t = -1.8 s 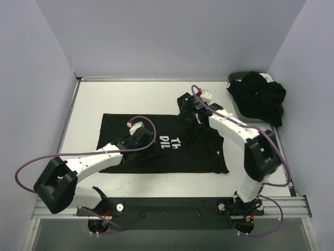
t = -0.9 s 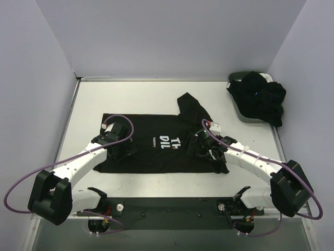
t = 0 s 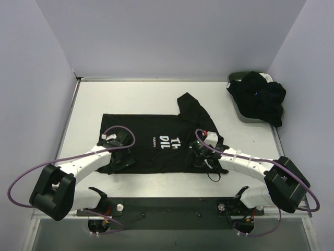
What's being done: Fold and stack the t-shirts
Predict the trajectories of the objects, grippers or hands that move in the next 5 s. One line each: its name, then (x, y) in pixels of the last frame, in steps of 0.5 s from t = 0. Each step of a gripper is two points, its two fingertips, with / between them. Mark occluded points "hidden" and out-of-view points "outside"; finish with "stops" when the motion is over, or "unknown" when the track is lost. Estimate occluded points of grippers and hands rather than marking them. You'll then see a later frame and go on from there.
black t-shirt with white lettering: (165, 141) (165, 148) (166, 155) stops
left gripper: (114, 170)/(134, 162) (115, 180)/(134, 171) (115, 190)/(134, 181) (115, 174)/(133, 164) (112, 144)/(131, 132) (106, 139)/(124, 126) (110, 135)/(125, 123) (110, 137)/(125, 125) stops
right gripper: (188, 164)/(199, 167) (193, 173)/(204, 176) (198, 182)/(208, 185) (194, 164)/(205, 169) (189, 120)/(203, 128) (189, 100)/(204, 108) (179, 99)/(195, 107) (180, 101)/(197, 110) (181, 102)/(198, 111) (183, 101)/(200, 110) (190, 99)/(206, 109)

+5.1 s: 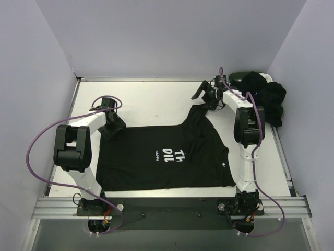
left gripper: (110, 140)/(126, 127) (109, 140)/(125, 127) (109, 141)/(125, 127) (108, 141)/(125, 127) (106, 141)/(123, 127) (101, 139)/(116, 126) (98, 137)/(111, 125) (100, 134)/(109, 126) (101, 130)/(107, 127) (99, 126)/(104, 123) (98, 136)/(102, 133)
right gripper: (192, 99)/(209, 108) (199, 98)/(214, 106) (201, 101)/(212, 109) (200, 103)/(206, 107) (199, 104)/(202, 106) (199, 104)/(202, 106) (199, 104)/(202, 107) (201, 107)/(204, 109) (202, 110)/(205, 112) (208, 106)/(211, 108) (226, 116)/(229, 119)

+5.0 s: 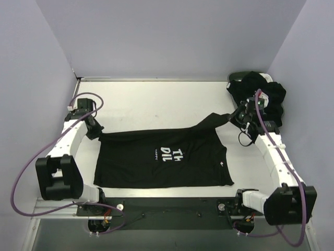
black t-shirt with white lettering: (164, 156) (164, 163) stops
left gripper: (98, 138)/(102, 134) (96, 144)/(100, 141) (94, 161)/(104, 150) (94, 156)/(109, 140) (99, 149)/(113, 136) (101, 147)/(114, 135) (101, 147)/(114, 136) (102, 149)/(115, 137) (102, 150)/(115, 138) (102, 146)/(116, 136) (105, 145)/(119, 137)
right gripper: (228, 117)/(231, 120) (228, 143)/(231, 146) (225, 156)/(231, 162) (215, 147)/(226, 155) (201, 145)/(214, 150) (199, 152)/(212, 154) (204, 159)/(215, 160) (201, 171)/(210, 175) (196, 174)/(205, 180) (194, 157)/(205, 162) (193, 142)/(206, 146)

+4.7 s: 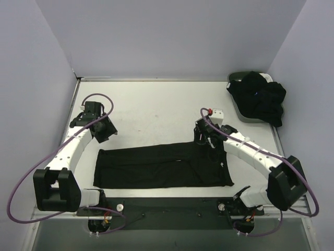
black t-shirt with white lettering: (165, 165) (165, 165) (165, 165) (167, 154) (168, 143) (169, 139) stops
left gripper: (102, 142)/(117, 133) (107, 148)/(122, 141) (113, 154)/(126, 149) (116, 144)/(129, 139) (114, 128)/(128, 122) (107, 119)/(122, 111) (100, 133)/(113, 124) (103, 129)/(114, 121) (105, 128)/(115, 121) (107, 128)/(117, 122) (108, 131)/(114, 126)
right gripper: (195, 143)/(207, 147) (191, 141)/(205, 145) (187, 138)/(202, 143) (189, 127)/(203, 132) (185, 117)/(199, 121) (172, 114)/(185, 116) (159, 124)/(171, 125) (161, 131)/(174, 132) (161, 131)/(174, 132) (161, 132)/(174, 132) (161, 135)/(174, 135)

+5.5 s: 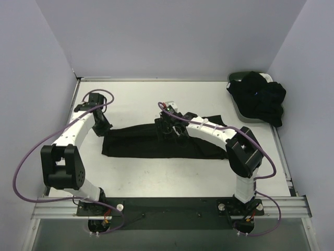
left gripper: (103, 135)/(110, 131) (104, 143)/(111, 138) (107, 141)/(114, 136) (110, 139)/(117, 134) (107, 139)/(113, 135) (102, 140)/(108, 136) (102, 138)/(107, 135) (101, 136)/(106, 133) (97, 131)/(102, 128) (96, 130)/(102, 124) (98, 130)/(108, 123)
right gripper: (160, 140)/(172, 139) (163, 137)/(176, 136) (169, 130)/(181, 130) (175, 124)/(187, 125) (177, 131)/(189, 132) (177, 133)/(189, 133) (176, 132)/(189, 133) (176, 132)/(189, 133) (176, 132)/(189, 133) (179, 133)/(192, 134) (182, 128)/(195, 130)

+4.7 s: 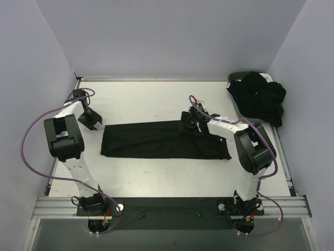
black t-shirt with white lettering: (167, 140) (168, 140) (169, 140) (165, 136) (160, 129) (154, 123) (153, 123) (153, 123) (153, 123) (169, 130) (184, 141)
left gripper: (95, 130)/(102, 123) (101, 131)/(112, 123) (107, 135)/(121, 125) (112, 142)/(126, 132) (113, 143)/(126, 135) (115, 145)/(128, 138) (112, 149)/(125, 142) (119, 150)/(130, 144) (129, 148)/(139, 144) (164, 166)/(174, 159) (191, 182)/(201, 174)
right gripper: (181, 133)/(193, 134) (184, 124)/(197, 128) (187, 118)/(201, 122) (183, 110)/(198, 115) (172, 97)/(187, 103) (161, 87)/(176, 93) (176, 68)/(190, 77) (175, 107)/(187, 118) (180, 118)/(191, 131) (181, 121)/(190, 133) (184, 121)/(192, 132)

